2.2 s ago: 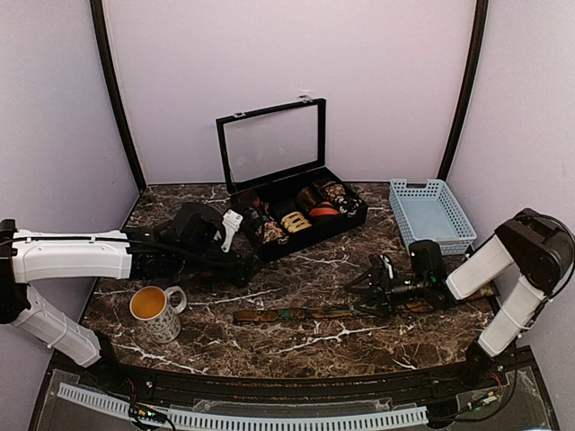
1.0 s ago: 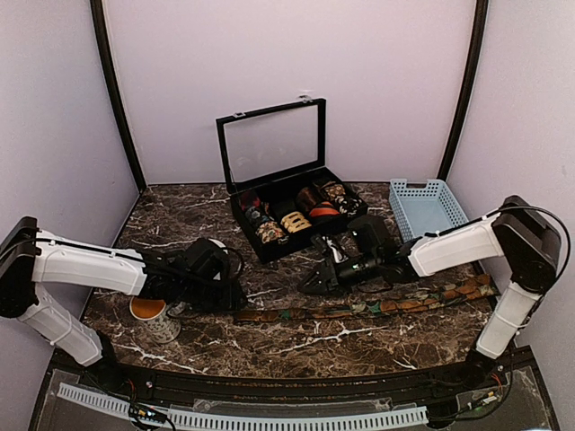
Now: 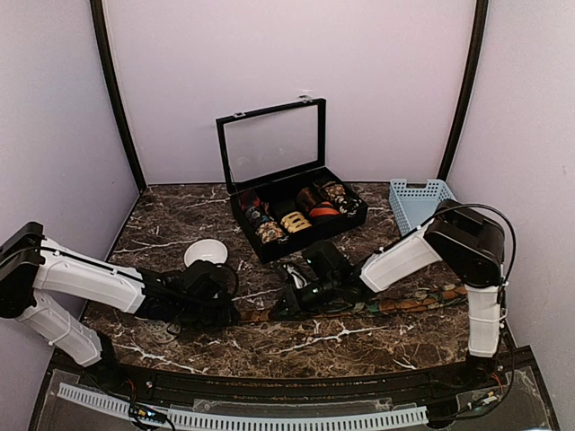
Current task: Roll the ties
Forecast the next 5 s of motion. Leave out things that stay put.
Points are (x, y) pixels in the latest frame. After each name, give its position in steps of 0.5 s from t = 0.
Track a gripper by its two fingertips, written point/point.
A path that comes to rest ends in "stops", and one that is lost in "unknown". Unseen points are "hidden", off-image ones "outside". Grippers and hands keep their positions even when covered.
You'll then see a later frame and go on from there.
robot's left gripper: (235, 319)/(240, 317) (261, 310)/(261, 310) (264, 308)/(264, 308) (282, 307)/(282, 307) (277, 311)/(282, 310) (280, 315)/(280, 315) (280, 315)/(280, 315) (269, 274)/(287, 283) (260, 280)/(271, 306) (271, 302)/(275, 326) (275, 313)/(276, 321)
robot's right gripper: (269, 318)/(272, 318) (262, 319)/(265, 320) (273, 316)/(280, 317) (292, 310)/(300, 316) (292, 309)/(300, 313) (286, 302)/(293, 305) (282, 309)/(286, 310) (285, 310)/(286, 311) (285, 311)/(286, 311) (285, 311)/(286, 311) (282, 307)/(287, 308)

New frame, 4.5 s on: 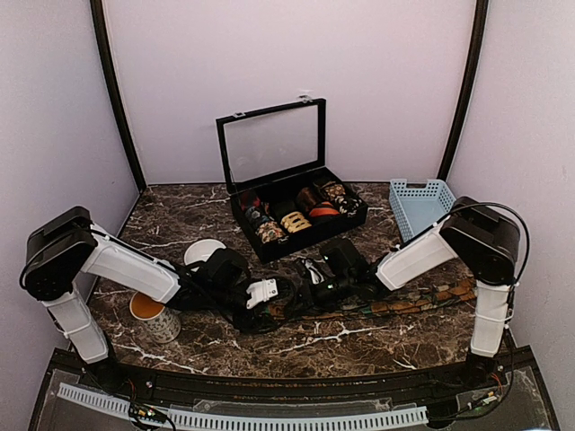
robot's left gripper: (272, 302)/(276, 326) (275, 313)/(276, 322) (267, 312)/(270, 329) (255, 279)/(268, 312) (257, 311)/(263, 335) (275, 309)/(277, 320) (283, 310)/(285, 321) (265, 311)/(269, 326) (284, 310)/(285, 318) (287, 312)/(288, 318) (285, 315)/(286, 321)
robot's right gripper: (285, 311)/(286, 311) (282, 306)/(287, 308) (285, 312)/(286, 312) (287, 315)/(288, 316) (287, 316)/(288, 316) (287, 316)/(288, 316) (287, 315)/(288, 316) (287, 315)/(288, 315) (287, 315)/(288, 315) (290, 315)/(291, 315) (291, 301)/(299, 304)

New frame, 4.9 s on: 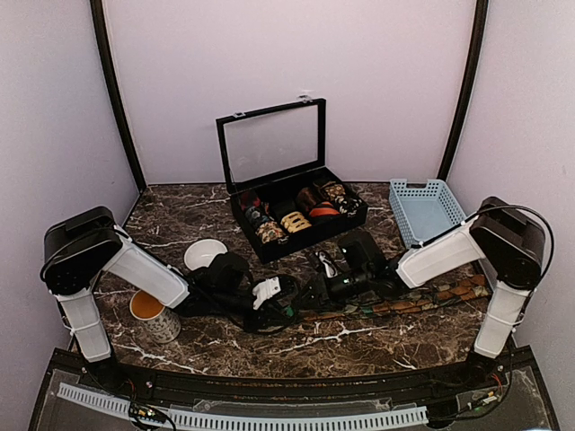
robot's left gripper: (285, 315)/(286, 321) (285, 315)/(286, 321) (280, 313)/(283, 325) (269, 287)/(280, 319) (291, 309)/(297, 336) (282, 317)/(284, 326) (263, 281)/(277, 313) (269, 305)/(280, 334) (281, 316)/(286, 329) (292, 312)/(295, 323) (276, 317)/(280, 330)
robot's right gripper: (292, 303)/(300, 306) (285, 308)/(292, 310) (290, 311)/(291, 311) (293, 311)/(294, 311) (294, 311)/(294, 311) (293, 310)/(294, 310) (294, 316)/(295, 317) stops

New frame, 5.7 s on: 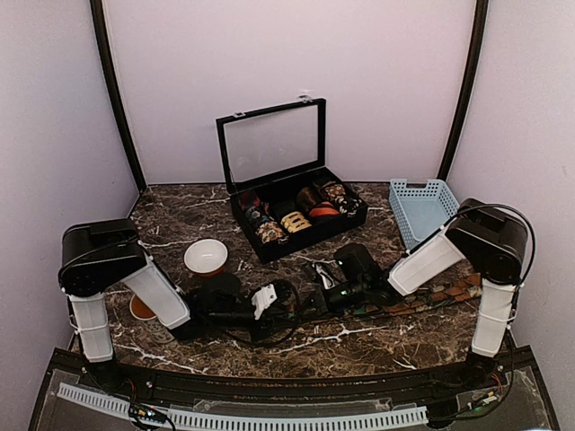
robot's left gripper: (292, 314)/(295, 324) (291, 313)/(295, 327) (292, 315)/(296, 327) (294, 319)/(295, 325) (292, 322)/(293, 327) (292, 322)/(294, 327) (286, 322)/(289, 333) (287, 325)/(289, 331) (287, 324)/(289, 331) (288, 324)/(290, 331) (279, 319)/(284, 337)
robot's right gripper: (296, 315)/(297, 316) (297, 314)/(298, 314) (297, 315)/(298, 315) (299, 315)/(304, 316) (298, 308)/(307, 311) (297, 314)/(298, 314) (306, 319)/(307, 319) (299, 306)/(308, 309) (297, 314)/(302, 315) (297, 313)/(301, 315) (304, 323)/(305, 323)

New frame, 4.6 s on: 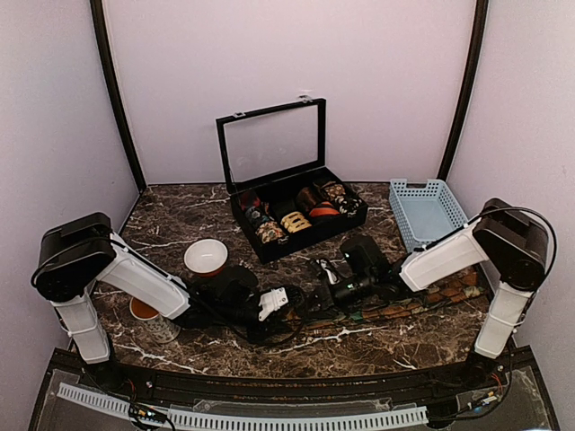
robot's left gripper: (288, 324)/(290, 331) (276, 320)/(281, 338) (290, 319)/(292, 329) (304, 316)/(307, 326) (297, 322)/(299, 329) (299, 321)/(302, 328) (297, 318)/(302, 332) (285, 313)/(294, 339) (304, 315)/(310, 333) (298, 322)/(299, 329) (295, 322)/(298, 331)
robot's right gripper: (298, 314)/(299, 314) (304, 322)/(305, 323) (302, 322)/(303, 323) (303, 322)/(304, 322) (306, 317)/(314, 320) (297, 315)/(305, 318) (303, 317)/(304, 317) (309, 317)/(310, 318) (316, 319)/(317, 319) (310, 316)/(316, 318) (310, 321)/(310, 322)

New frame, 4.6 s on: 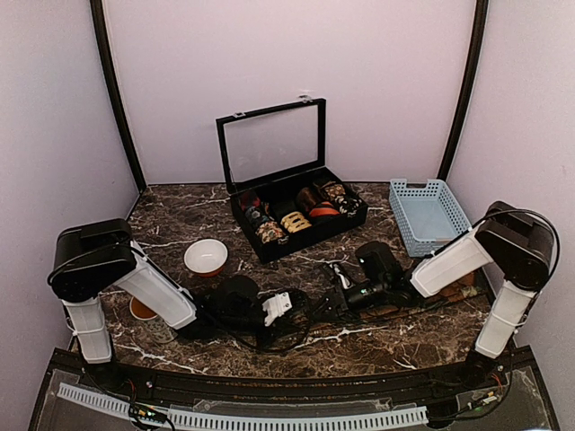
robot's left gripper: (297, 323)/(298, 329) (291, 319)/(296, 336) (290, 317)/(297, 339) (303, 319)/(305, 327) (297, 322)/(299, 328) (298, 322)/(300, 328) (287, 313)/(296, 334) (278, 288)/(296, 320) (311, 303)/(321, 327) (313, 318)/(315, 325) (300, 325)/(302, 331)
robot's right gripper: (308, 316)/(313, 319) (311, 323)/(312, 324) (313, 323)/(314, 323) (312, 323)/(314, 323) (305, 311)/(315, 313) (303, 317)/(305, 317) (312, 319)/(313, 319) (322, 320)/(323, 321) (322, 320)/(323, 321) (321, 318)/(327, 320) (306, 316)/(315, 319)

